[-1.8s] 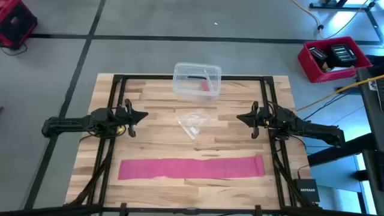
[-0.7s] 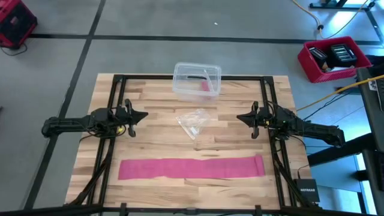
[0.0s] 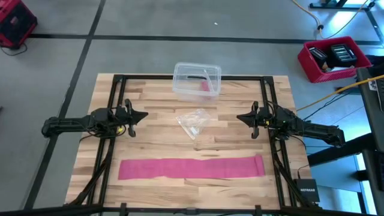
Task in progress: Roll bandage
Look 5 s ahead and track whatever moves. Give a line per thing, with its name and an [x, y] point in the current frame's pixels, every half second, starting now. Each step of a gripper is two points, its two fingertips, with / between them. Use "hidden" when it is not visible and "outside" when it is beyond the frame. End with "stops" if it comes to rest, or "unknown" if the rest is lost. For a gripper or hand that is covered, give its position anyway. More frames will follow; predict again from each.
robot's left gripper: [149, 115]/[149, 115] [149, 115]/[149, 115] [149, 115]/[149, 115] [147, 110]/[147, 110] [154, 111]/[154, 111] [198, 136]/[198, 136] [222, 164]/[222, 164] [216, 166]/[216, 166] [204, 167]/[204, 167] [214, 160]/[214, 160] [228, 152]/[228, 152]
robot's right gripper: [236, 117]/[236, 117] [236, 117]/[236, 117] [236, 117]/[236, 117] [236, 117]/[237, 117] [237, 116]/[237, 116] [238, 119]/[238, 119] [241, 130]/[241, 130] [240, 130]/[239, 129] [239, 129]/[239, 129] [239, 126]/[239, 126] [238, 123]/[238, 122]

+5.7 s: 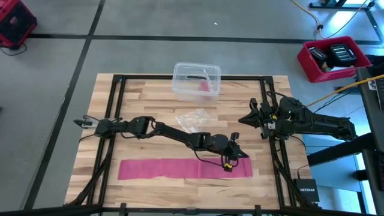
robot's left gripper: [248, 158]/[248, 158] [247, 150]/[247, 157] [242, 159]/[241, 166] [234, 162]/[233, 169] [235, 158]/[233, 165] [247, 156]/[245, 163] [243, 157]/[240, 164] [240, 160]/[238, 167] [238, 160]/[235, 166] stops
robot's right gripper: [239, 121]/[239, 121] [238, 121]/[238, 121] [238, 123]/[238, 123] [238, 124]/[238, 123] [238, 124]/[238, 124] [238, 124]/[238, 123] [238, 123]/[238, 123] [238, 123]/[238, 123] [243, 123]/[243, 122] [254, 138]/[254, 138] [251, 158]/[251, 157]

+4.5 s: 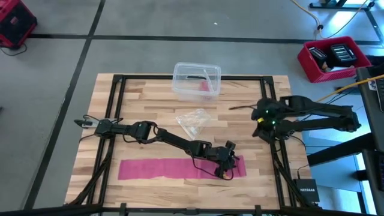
robot's right gripper: [254, 138]/[254, 138] [251, 158]/[251, 157] [246, 165]/[246, 165] [241, 165]/[242, 165] [239, 164]/[239, 163] [239, 164]/[239, 164] [238, 163]/[238, 163] [244, 168]/[244, 168] [235, 176]/[235, 176] stops

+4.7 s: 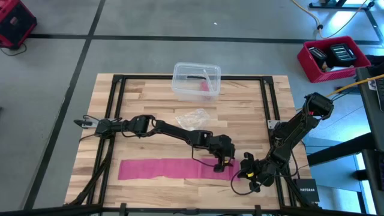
robot's left gripper: [234, 160]/[233, 166] [235, 160]/[233, 166] [236, 161]/[234, 168] [234, 165]/[231, 171] [233, 168]/[231, 174] [235, 167]/[233, 172] [235, 168]/[233, 172] [235, 169]/[233, 173] [234, 171]/[232, 176] [234, 174]/[233, 176] [236, 170]/[235, 170]
robot's right gripper: [238, 176]/[238, 176] [238, 176]/[238, 175] [237, 176]/[237, 176] [237, 176]/[237, 176] [243, 175]/[243, 174] [241, 173]/[241, 173] [246, 181]/[246, 181] [238, 179]/[238, 179] [238, 177]/[238, 177] [238, 177]/[238, 176] [248, 180]/[248, 179]

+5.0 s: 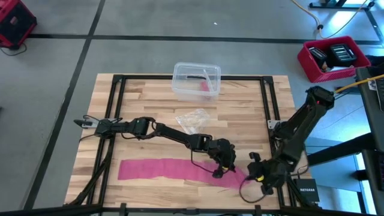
pink bandage: [184, 170] [192, 161] [199, 152] [203, 145] [205, 143] [205, 143] [203, 142] [202, 142] [203, 135] [202, 133] [200, 134]
robot's left gripper: [236, 170]/[235, 170] [237, 148]/[237, 148] [235, 128]/[234, 129] [231, 123]/[231, 124] [231, 119]/[231, 120] [231, 121]/[231, 122] [228, 124]/[228, 125] [208, 111]/[208, 112] [208, 99]/[208, 100] [207, 95]/[207, 96] [209, 108]/[209, 109]
robot's right gripper: [248, 180]/[248, 179] [256, 173]/[256, 172] [246, 150]/[246, 150] [242, 138]/[243, 129] [232, 151]/[233, 140] [219, 143]/[220, 133] [216, 143]/[216, 143] [218, 142]/[218, 142] [214, 137]/[214, 137] [213, 135]/[213, 134] [213, 135]/[213, 129]

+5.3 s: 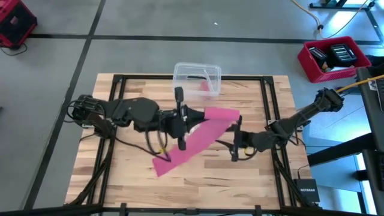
pink bandage: [198, 139] [200, 142] [198, 147] [196, 155] [197, 155] [196, 156] [196, 157] [197, 157] [203, 155] stops
robot's left gripper: [209, 115]/[209, 116] [208, 120]/[208, 121] [205, 131]/[205, 132] [209, 146]/[209, 146] [210, 146]/[210, 147] [210, 146]/[210, 147] [210, 146]/[210, 147] [212, 149]/[212, 150] [204, 135]/[204, 143] [201, 133]/[202, 140] [206, 141]/[207, 148]
robot's right gripper: [216, 141]/[217, 132] [225, 143]/[226, 132] [232, 138]/[233, 126] [237, 147]/[238, 135] [236, 146]/[238, 134] [234, 147]/[235, 136] [229, 149]/[230, 141] [228, 143]/[228, 143] [243, 141]/[243, 140] [249, 141]/[249, 141] [240, 135]/[240, 134]

